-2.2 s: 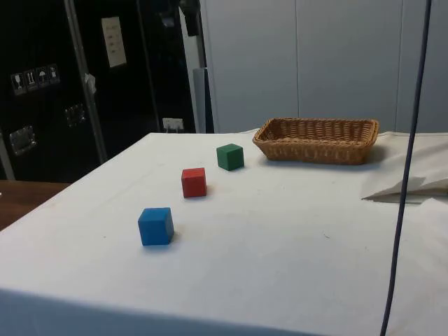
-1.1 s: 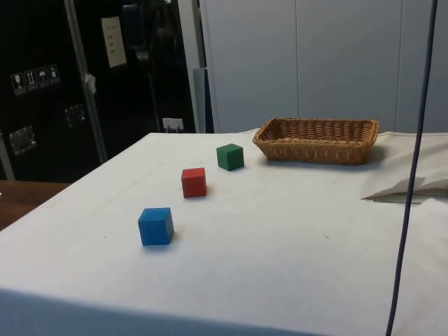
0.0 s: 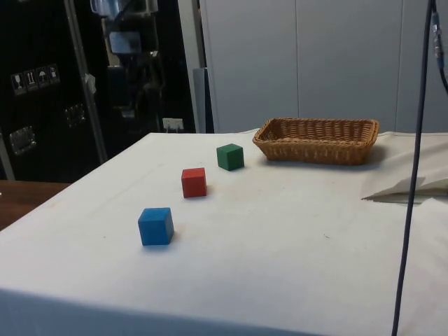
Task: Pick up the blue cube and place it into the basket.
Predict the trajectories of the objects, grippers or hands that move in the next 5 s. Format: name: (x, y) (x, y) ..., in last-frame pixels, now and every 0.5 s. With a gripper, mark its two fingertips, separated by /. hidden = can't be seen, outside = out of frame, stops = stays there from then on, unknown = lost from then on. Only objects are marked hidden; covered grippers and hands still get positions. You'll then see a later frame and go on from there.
blue cube: (156, 226) (156, 226) (156, 226) (156, 226) (156, 226) (156, 226) (156, 226) (156, 226) (156, 226) (156, 225) (156, 216)
black robot gripper: (130, 131)/(152, 116) (131, 152)/(151, 134) (138, 171)/(150, 152) (139, 192)/(151, 171) (144, 207)/(155, 185) (148, 220)/(158, 198) (149, 229)/(158, 207) (150, 233)/(160, 211) (151, 235)/(160, 213) (152, 236)/(159, 217) (153, 227)/(158, 211)

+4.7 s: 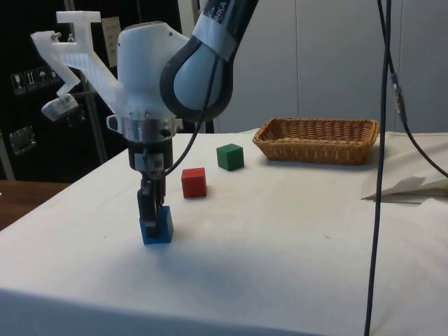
blue cube: (156, 225) (156, 210) (157, 184) (167, 159) (184, 140) (201, 124) (217, 113) (233, 103) (248, 94) (262, 87) (274, 83)
black robot gripper: (153, 236)/(158, 220) (153, 221)/(158, 205) (153, 195)/(159, 180) (163, 169)/(169, 155) (181, 149)/(185, 136) (198, 133)/(202, 121) (215, 120)/(218, 110) (232, 110)/(233, 100) (247, 102)/(249, 92) (262, 95)/(263, 85) (274, 91)/(274, 81)

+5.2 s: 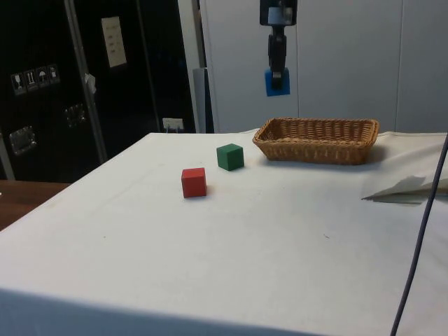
blue cube: (277, 82) (289, 81) (297, 85) (305, 91) (310, 101) (314, 114) (316, 122) (317, 127) (318, 131) (319, 134) (319, 135)
black robot gripper: (277, 90)/(277, 80) (288, 88)/(288, 78) (297, 91)/(297, 82) (305, 96)/(304, 87) (311, 107)/(310, 97) (315, 121)/(314, 111) (317, 130)/(316, 120) (318, 135)/(317, 124) (318, 139)/(318, 129) (317, 140)/(318, 127) (309, 131)/(311, 118)

